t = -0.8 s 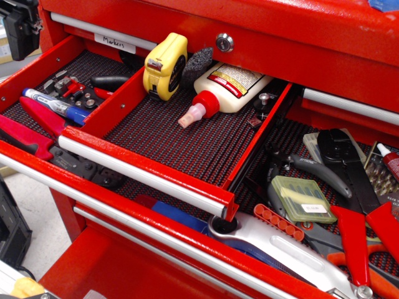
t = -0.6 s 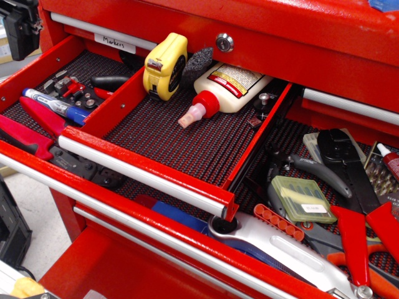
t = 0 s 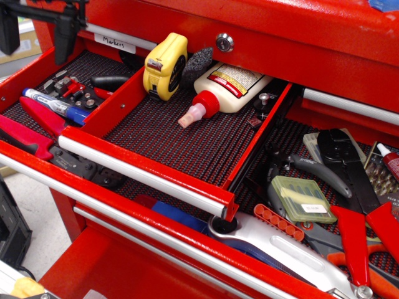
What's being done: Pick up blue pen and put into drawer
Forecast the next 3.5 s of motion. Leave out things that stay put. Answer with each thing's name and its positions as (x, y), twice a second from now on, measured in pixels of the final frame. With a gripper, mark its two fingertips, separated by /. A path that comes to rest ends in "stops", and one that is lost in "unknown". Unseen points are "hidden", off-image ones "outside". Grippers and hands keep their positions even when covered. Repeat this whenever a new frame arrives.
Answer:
blue and white marker pen: (57, 105) (57, 105) (57, 105) (57, 105) (59, 105) (66, 103) (119, 86) (173, 70)
black robot gripper: (8, 54)/(60, 64) (30, 85)/(80, 82) (46, 108)/(88, 101) (52, 123)/(88, 113) (64, 123)/(86, 113) (62, 117)/(86, 112) (120, 108)/(144, 101) (179, 98)/(202, 89)

